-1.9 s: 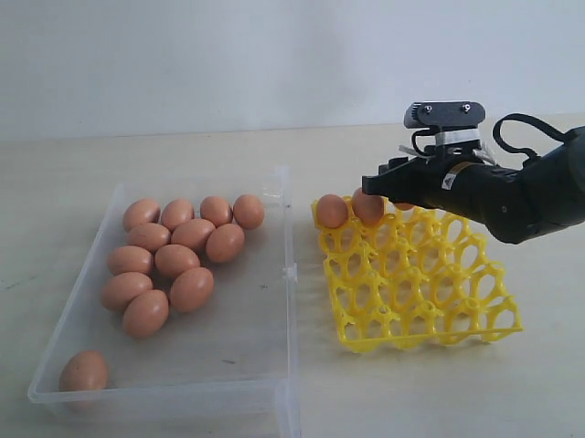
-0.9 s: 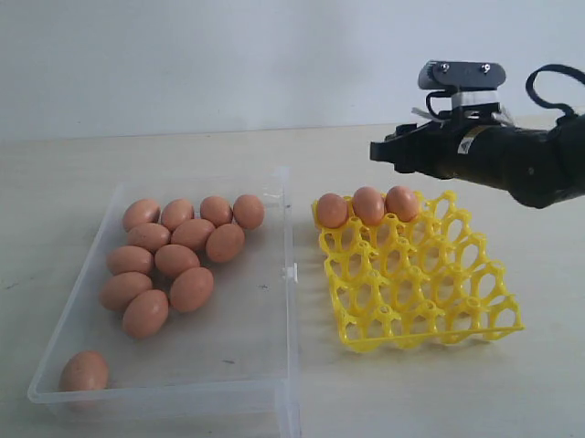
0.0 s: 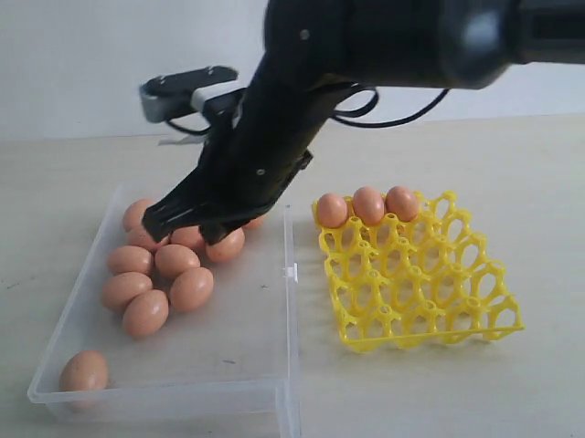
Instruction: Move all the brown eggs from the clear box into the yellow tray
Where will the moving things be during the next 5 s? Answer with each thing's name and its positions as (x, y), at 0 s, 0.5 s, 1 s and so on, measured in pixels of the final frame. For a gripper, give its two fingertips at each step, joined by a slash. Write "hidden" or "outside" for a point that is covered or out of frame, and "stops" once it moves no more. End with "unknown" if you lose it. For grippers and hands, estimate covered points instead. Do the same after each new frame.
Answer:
brown egg: (84, 374) (84, 374) (84, 374) (84, 374) (78, 375) (95, 379) (102, 373) (118, 363) (121, 359) (109, 321) hidden
brown egg: (145, 313) (145, 313) (145, 313) (145, 313) (142, 314) hidden hidden (163, 302) (163, 302) (159, 302) (158, 302)
brown egg: (192, 289) (192, 289) (192, 289) (192, 289) (188, 290) (187, 291) (188, 291) (205, 291) (205, 291) (210, 287) (210, 284)
robot's right gripper: (211, 234)/(211, 234) (117, 315)/(163, 291) (74, 367)/(127, 339) (58, 366)/(113, 342) (56, 370)/(110, 349) (64, 403)/(119, 381) (73, 389)/(125, 365) (85, 369)/(134, 347) (90, 360)/(129, 342) (91, 336)/(130, 314) (32, 248)/(77, 226)

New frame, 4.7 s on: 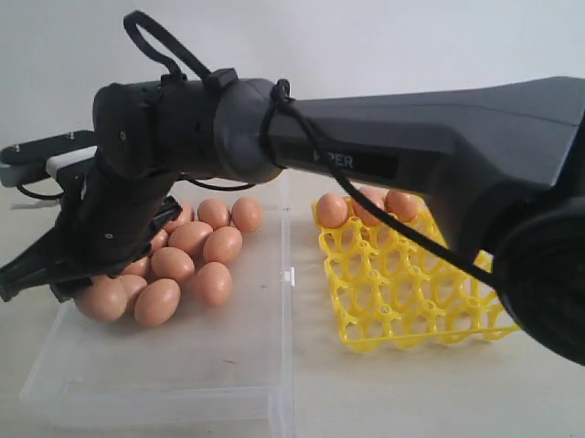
brown egg: (101, 297) hidden hidden (420, 139) (435, 173) (434, 188) (438, 194) (439, 196) stops
robot's right gripper: (59, 297)/(101, 275) (58, 244)/(101, 222) (221, 138)/(262, 125) (388, 102)/(427, 94) (426, 143)/(459, 141) (421, 158)/(451, 157) (421, 166)/(452, 164) (426, 163)/(457, 162) (422, 170)/(461, 169) (395, 131)/(419, 131) (215, 235)/(229, 229)

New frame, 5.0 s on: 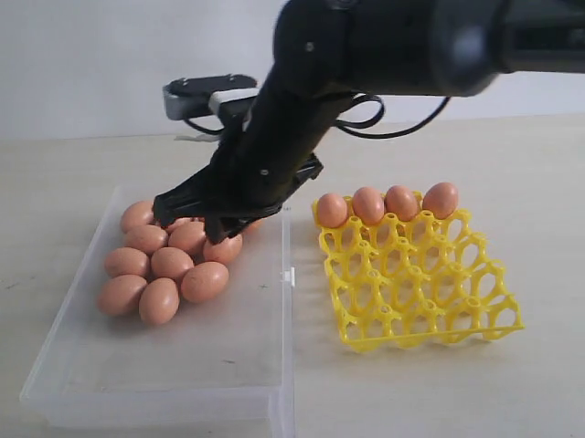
brown egg: (159, 301) (159, 301) (159, 301) (165, 299) (172, 296) (177, 294) (149, 260) hidden hidden hidden (340, 212)
brown egg: (205, 283) (205, 283) (205, 283) (214, 282) (225, 280) (229, 276) (223, 281) (208, 282) (189, 280) (173, 279) (168, 283)
brown egg: (122, 295) (122, 295) (122, 295) (118, 296) (116, 297) (118, 298) (120, 299) (118, 307) (115, 320) (109, 333) (99, 342)
brown egg: (172, 265) (172, 265) (172, 265) hidden hidden hidden (177, 259) (163, 269) (140, 284) (120, 297) (120, 297)
robot's right gripper: (215, 235)/(229, 229) (135, 287)/(182, 270) (114, 286)/(163, 276) (137, 295)/(183, 285) (146, 302)/(190, 291) (153, 296)/(193, 284) (141, 281)/(181, 266) (77, 209)/(126, 191) (240, 168)/(282, 156) (338, 159)/(376, 151) (317, 194)/(351, 185)

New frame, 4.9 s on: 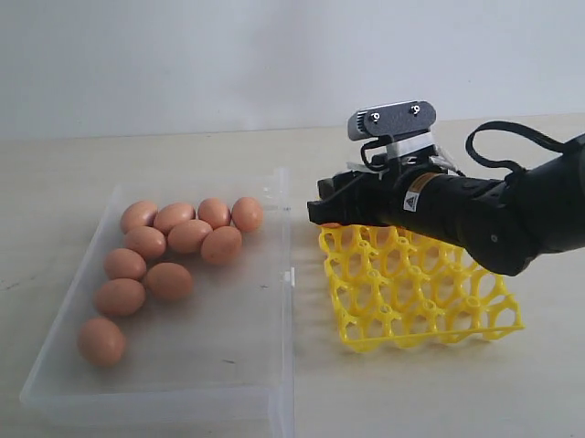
brown egg: (341, 209) (337, 226) hidden hidden hidden (340, 232) stops
brown egg: (169, 282) (165, 285) (162, 287) (158, 289) (155, 291) stops
robot's right gripper: (320, 189)/(354, 180) (309, 210)/(342, 199) (315, 215)/(347, 205) (320, 214)/(351, 205) (317, 215)/(349, 207) (315, 209)/(354, 200) (280, 190)/(318, 179) (165, 257)/(171, 254) (145, 289)/(189, 273) (130, 254)/(175, 241) (121, 287)/(164, 270)

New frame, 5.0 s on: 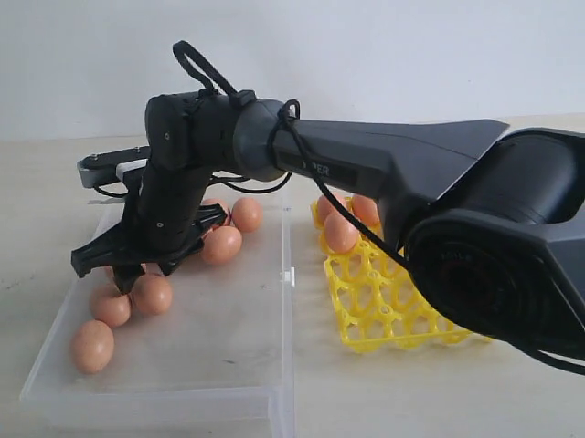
brown egg: (152, 293) (151, 294) (155, 297) (155, 285) (174, 266) (274, 219) (373, 172) (379, 192) (378, 195) stops
brown egg: (91, 346) (91, 346) (89, 361) (92, 356) (94, 351) stops
brown egg: (111, 305) (111, 305) (103, 320) (106, 317) stops
robot's right gripper: (121, 287)/(164, 270) (128, 285)/(171, 266) (130, 315)/(172, 293) (131, 311)/(172, 290) (121, 284)/(159, 261) (111, 258)/(156, 230) (347, 181)/(391, 172) (364, 189)/(403, 182) (354, 202)/(389, 194) (360, 196)/(394, 190) (357, 203)/(391, 194)

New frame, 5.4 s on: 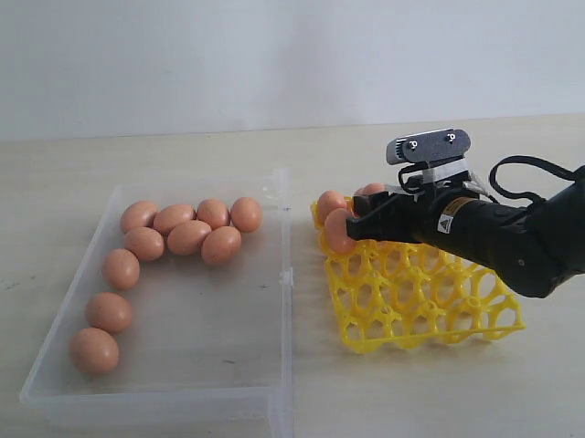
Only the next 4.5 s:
brown egg: (376, 202) (376, 203) (376, 203) (376, 217) (376, 230) (376, 230) (376, 230) (376, 230) (376, 230) hidden
robot's right gripper: (357, 204)/(391, 196) (356, 206)/(390, 197) (356, 206)/(391, 197) (356, 204)/(398, 195) (364, 170)/(408, 163) (323, 189)/(367, 179) (272, 213)/(272, 213) (146, 329)/(164, 318) (67, 329)/(120, 304) (56, 344)/(109, 318)

